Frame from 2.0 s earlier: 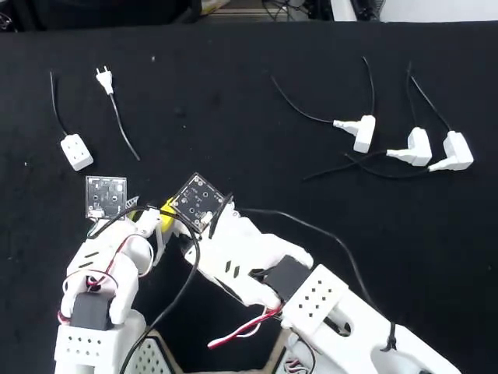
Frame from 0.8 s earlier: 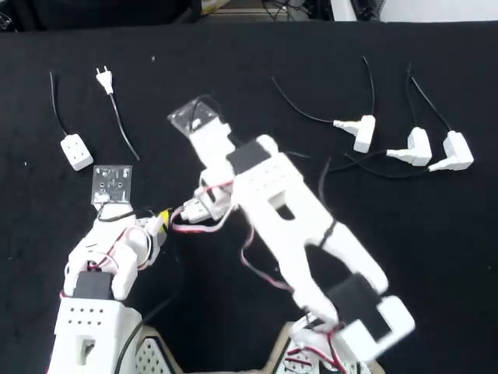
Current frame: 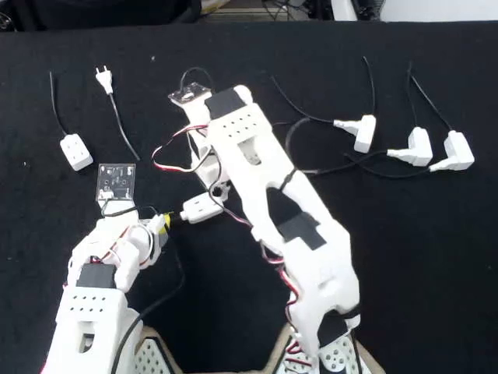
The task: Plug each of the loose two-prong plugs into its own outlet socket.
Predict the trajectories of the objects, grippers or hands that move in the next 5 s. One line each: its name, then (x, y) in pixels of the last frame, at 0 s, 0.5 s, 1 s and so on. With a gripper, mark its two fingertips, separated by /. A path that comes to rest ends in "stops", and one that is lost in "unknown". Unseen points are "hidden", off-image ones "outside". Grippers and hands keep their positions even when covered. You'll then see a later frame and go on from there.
white outlet socket with black cord: (202, 207) (202, 207) (202, 207) (202, 207) (203, 208) (215, 214) (245, 230) (246, 233) stops
white two-prong plug with black cord: (222, 192) (221, 191) (218, 191) (230, 197) (262, 216) (284, 225) (303, 232) (287, 228) (271, 223) (263, 222) (263, 224)
left gripper: (170, 215)/(149, 218) (170, 215)/(149, 218) (170, 215)/(149, 218) (170, 209)/(148, 213) (173, 206)/(152, 212) (201, 213)/(180, 218) (223, 230)/(200, 234) (200, 238)/(179, 242) (177, 246)/(158, 249) (172, 248)/(153, 251) (172, 248)/(153, 251)
right gripper: (216, 195)/(227, 189) (216, 194)/(227, 188) (212, 194)/(223, 188) (224, 200)/(235, 194) (256, 220)/(267, 212) (277, 230)/(288, 222) (297, 235)/(309, 228) (282, 231)/(292, 223) (266, 227)/(276, 218) (259, 226)/(268, 217) (259, 227)/(268, 218)

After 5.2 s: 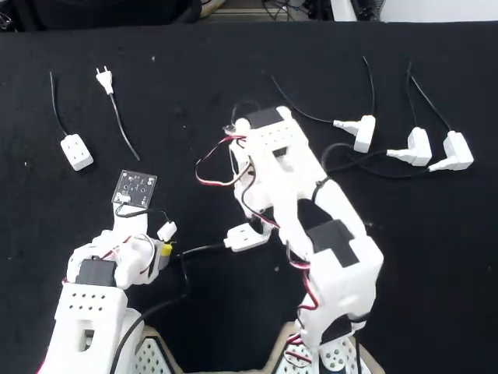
white outlet socket with black cord: (246, 236) (245, 231) (244, 229) (244, 228) (242, 227) (240, 226) (313, 148) (321, 150) (325, 154) hidden (325, 154)
white two-prong plug with black cord: (264, 224) (257, 222) (255, 221) (253, 221) hidden hidden (320, 153) (327, 157) hidden hidden (332, 160)
left gripper: (172, 248)/(153, 251) (172, 248)/(153, 251) (169, 247)/(150, 250) (165, 245)/(146, 249) (147, 238)/(129, 243) (126, 229)/(108, 236) (127, 229)/(109, 236) (127, 229)/(109, 236) (121, 215)/(103, 222) (90, 189)/(71, 196) (79, 144)/(54, 154)
right gripper: (259, 228)/(268, 219) (253, 225)/(263, 217) (248, 222)/(260, 213) (242, 219)/(257, 210) (241, 224)/(251, 213) (240, 231)/(245, 218) (314, 157)/(326, 152) (320, 159)/(334, 154) (307, 109)/(331, 105) (243, 168)/(266, 154) (230, 214)/(247, 201)

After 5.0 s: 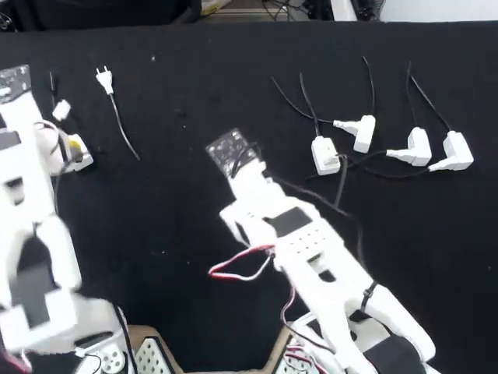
white outlet socket with black cord: (76, 150) (76, 150) (76, 150) (88, 159) (107, 175) (131, 211) (150, 235) (161, 235) (185, 239) (195, 240) (192, 237)
left gripper: (79, 144)/(54, 154) (84, 128)/(56, 139) (92, 129)/(61, 138) (100, 136)/(77, 143) (117, 143)/(98, 150) (139, 176)/(120, 182) (151, 203)/(134, 208) (150, 211)/(133, 216) (162, 197)/(147, 204) (159, 190)/(130, 209) (116, 188)/(85, 212)
right gripper: (230, 214)/(247, 201) (223, 224)/(239, 210) (223, 224)/(239, 211) (230, 217)/(246, 205) (240, 206)/(259, 196) (241, 205)/(260, 195) (244, 203)/(263, 193) (253, 198)/(272, 189) (271, 191)/(292, 185) (279, 189)/(300, 183) (279, 189)/(300, 183)

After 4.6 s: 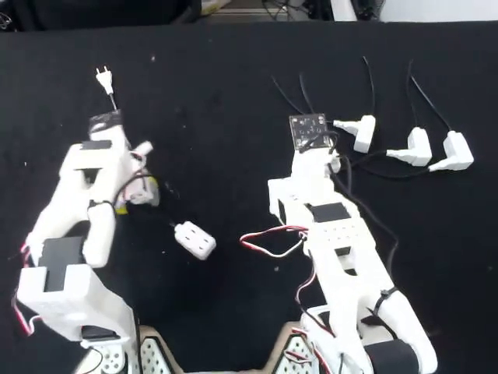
white outlet socket with black cord: (325, 154) (325, 154) (325, 154) (325, 154) (325, 154) (325, 154) (325, 154) (342, 150) stops
white two-prong plug with black cord: (332, 160) (332, 160) (332, 160) (332, 160) (332, 160) (332, 160) hidden (366, 159) stops
white two-prong plug with black cord: (107, 84) (107, 84) (107, 84) (107, 84) hidden hidden (207, 162) hidden hidden (250, 196) (250, 196)
left gripper: (156, 190)/(122, 212) (106, 187)/(76, 212) (136, 123)/(110, 134) (132, 120)/(112, 127) (126, 118)/(115, 122) (135, 122)/(128, 125) (187, 174)/(179, 175) (231, 249)/(219, 247) (199, 222)/(181, 223) (166, 201)/(143, 205) (151, 199)/(129, 205)
right gripper: (279, 189)/(300, 183) (279, 189)/(300, 183) (279, 189)/(300, 183) (279, 189)/(300, 183) (279, 189)/(300, 183) (279, 189)/(300, 183) (321, 161)/(344, 161) (351, 206)/(372, 209) (319, 205)/(341, 204) (268, 202)/(290, 197) (235, 204)/(257, 196)

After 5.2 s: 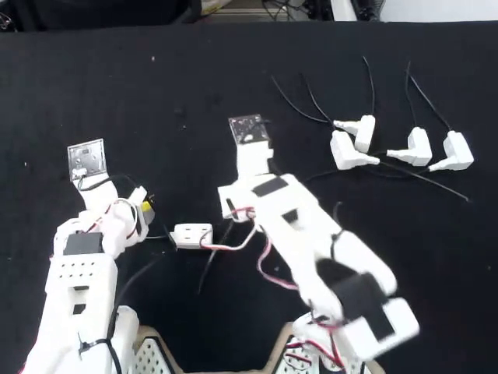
white two-prong plug with black cord: (250, 196) hidden (266, 204) (267, 239) (267, 247) (261, 254) (262, 255) (265, 253) (265, 249) (249, 234) (216, 221)
right gripper: (235, 207)/(256, 199) (261, 195)/(272, 191) (265, 208)/(272, 199) (267, 245)/(272, 234) (266, 253)/(272, 241) (260, 261)/(265, 249) (261, 261)/(267, 250) (264, 259)/(271, 249) (263, 255)/(270, 244) (247, 241)/(255, 230) (214, 228)/(223, 218)

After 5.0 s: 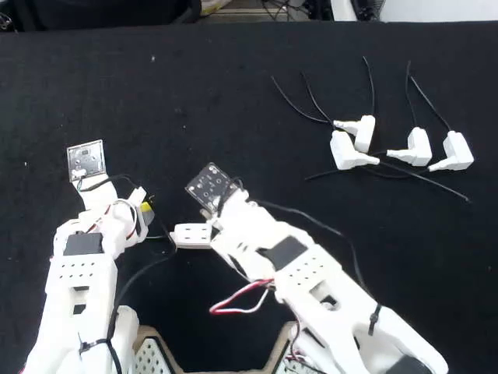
white two-prong plug with black cord: (216, 221) (212, 221) (198, 224) stops
left gripper: (152, 202)/(130, 208) (156, 177)/(135, 186) (184, 188)/(162, 192) (191, 193)/(170, 198) (198, 198)/(177, 203) stops
right gripper: (214, 228)/(223, 218) (210, 228)/(219, 218) (197, 231)/(205, 221) stops

